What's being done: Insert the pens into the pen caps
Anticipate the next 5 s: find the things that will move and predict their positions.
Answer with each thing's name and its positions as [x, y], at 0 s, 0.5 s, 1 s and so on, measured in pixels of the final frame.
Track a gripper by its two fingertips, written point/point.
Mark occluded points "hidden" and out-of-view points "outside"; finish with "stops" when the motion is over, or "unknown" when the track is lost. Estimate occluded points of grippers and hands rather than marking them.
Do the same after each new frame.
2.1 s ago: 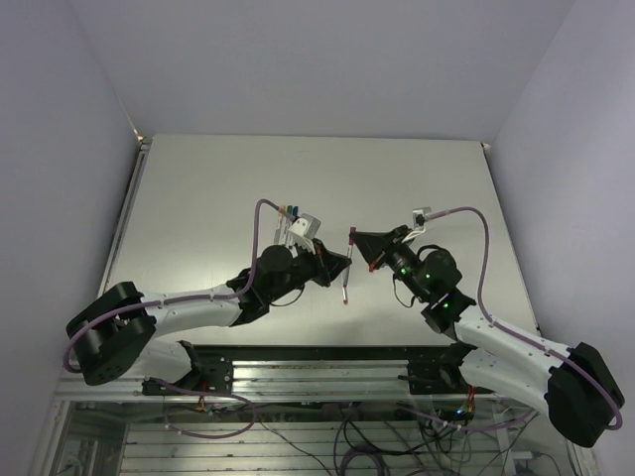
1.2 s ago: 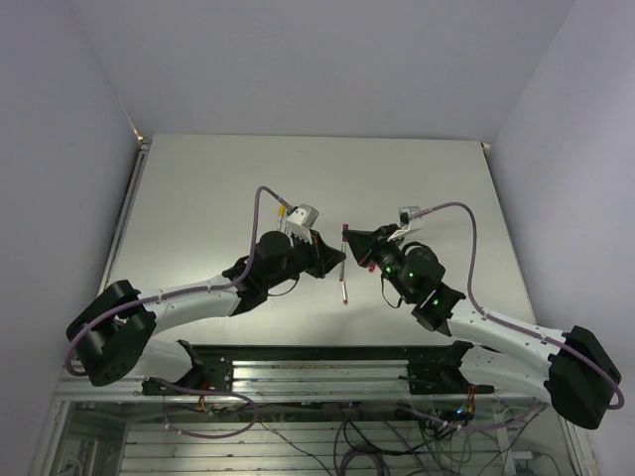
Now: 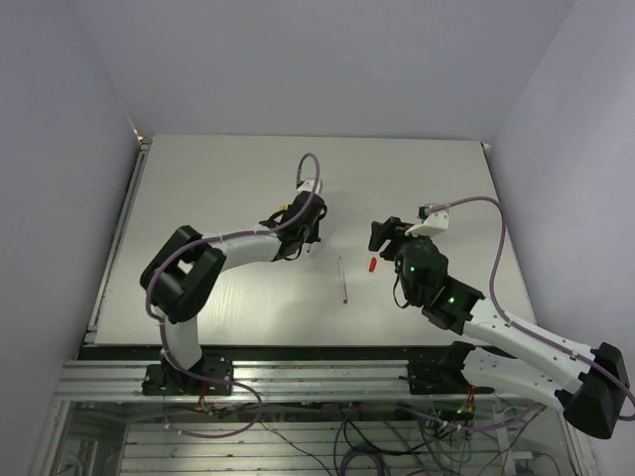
white pen with red end: [343, 281] [343, 281] [343, 281] [343, 281] [343, 281] [343, 281] [343, 281] [343, 281] [340, 280] [335, 279] [327, 278]
robot's left gripper: [313, 229]/[313, 229] [304, 227]/[304, 227] [300, 229]/[303, 229] [301, 216]/[305, 217] [303, 219]/[306, 219] [313, 248]/[320, 249] [339, 268]/[348, 271] [340, 276]/[349, 279] [336, 279]/[345, 282] [328, 280]/[332, 282] [329, 282]/[329, 282]
robot's right gripper: [375, 222]/[397, 226] [380, 230]/[400, 234] [376, 233]/[395, 236] [375, 231]/[395, 234] [376, 231]/[395, 234] [384, 241]/[405, 248] [390, 246]/[409, 254] stops

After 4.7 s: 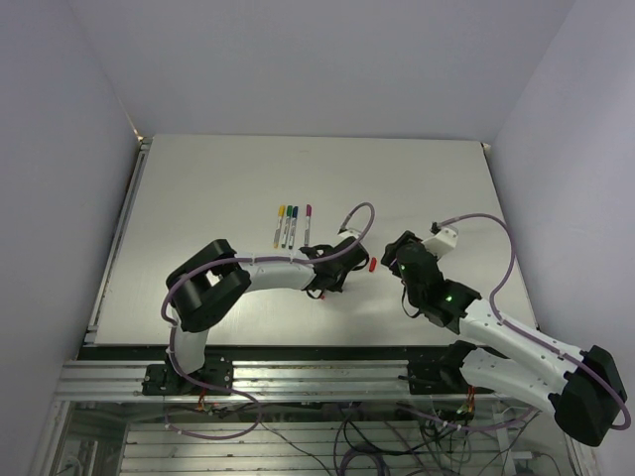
white pen with red end: [333, 279] [324, 278] [316, 276] [315, 281] [317, 282] [317, 282] [317, 282] [322, 281] [337, 276] [354, 268] [359, 263]
red pen cap: [372, 265] [372, 265] hidden hidden hidden hidden [372, 265] hidden [375, 242] [373, 236] [371, 230]
robot's left gripper: [330, 281]/[330, 281] [321, 287]/[321, 287] [316, 277]/[316, 277] [312, 285]/[312, 285] [317, 284]/[317, 284] [317, 284]/[317, 284] [317, 284]/[317, 284] [316, 285]/[316, 285] [336, 279]/[336, 279] [356, 271]/[356, 271] [357, 269]/[357, 269]
robot's right gripper: [389, 245]/[406, 254] [394, 254]/[409, 262] [379, 261]/[394, 267] [364, 256]/[380, 261] [367, 259]/[382, 263] [368, 258]/[379, 261] [373, 261]/[377, 262] [372, 262]/[374, 262] [377, 237]/[379, 237] [374, 227]/[376, 228] [376, 219]/[377, 219]

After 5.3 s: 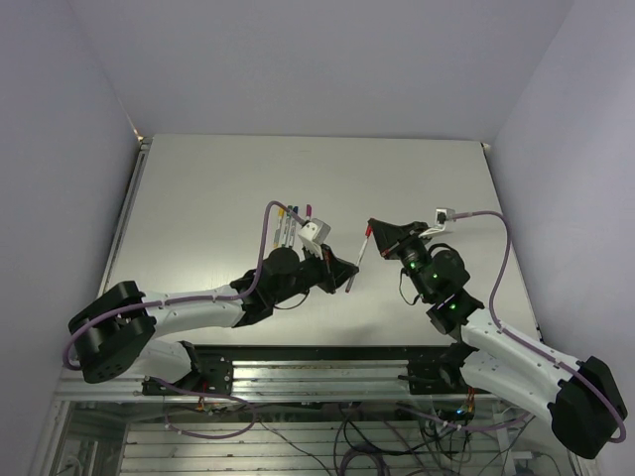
white pen with red end: [358, 262] [356, 263] [354, 265] [353, 266] [351, 264] [351, 264] [348, 264] [343, 266] [338, 268] [330, 250] [329, 234]
red pen cap: [369, 228] [369, 228] [367, 230] [364, 231] [363, 231] [361, 233] [357, 237] [350, 241] [343, 244] [334, 227] [332, 211]
robot's left gripper: [357, 268]/[357, 268] [354, 271]/[354, 271] [351, 272]/[351, 272] [351, 272]/[351, 272] [350, 270]/[350, 270] [349, 270]/[349, 270] [347, 267]/[347, 267] [344, 266]/[344, 266] [338, 264]/[338, 264] [331, 257]/[331, 257] [331, 232]/[331, 232]
robot's right gripper: [373, 220]/[374, 220] [372, 220]/[374, 220] [370, 221]/[371, 221] [367, 222]/[369, 223] [366, 223]/[367, 223] [364, 224]/[365, 224] [359, 229]/[361, 229] [351, 236]/[352, 236] [344, 238]/[346, 238] [334, 246]/[336, 246] [343, 244]/[345, 244]

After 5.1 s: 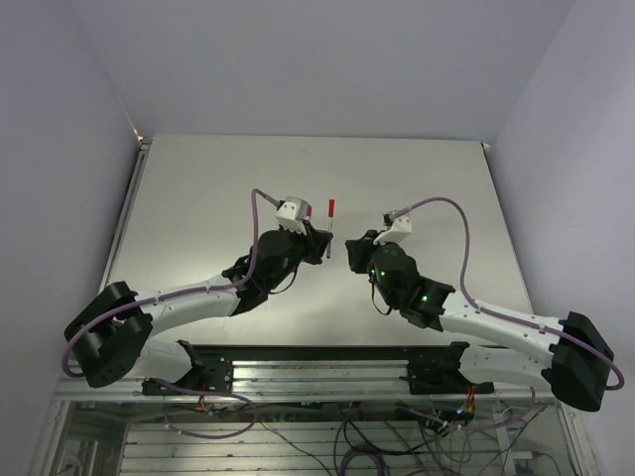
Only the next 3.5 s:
robot's left gripper: [330, 233]/[330, 233] [331, 224]/[331, 224] [322, 227]/[322, 227] [318, 229]/[321, 229] [317, 224]/[323, 225] [297, 224]/[303, 225] [260, 236]/[267, 236] [238, 250]/[245, 249]
robot's right gripper: [347, 241]/[350, 241] [388, 247]/[393, 249] [395, 253]/[401, 256] [393, 254]/[398, 256] [395, 253]/[400, 255] [430, 247]/[434, 250] [439, 244]/[444, 247] [441, 237]/[453, 246]

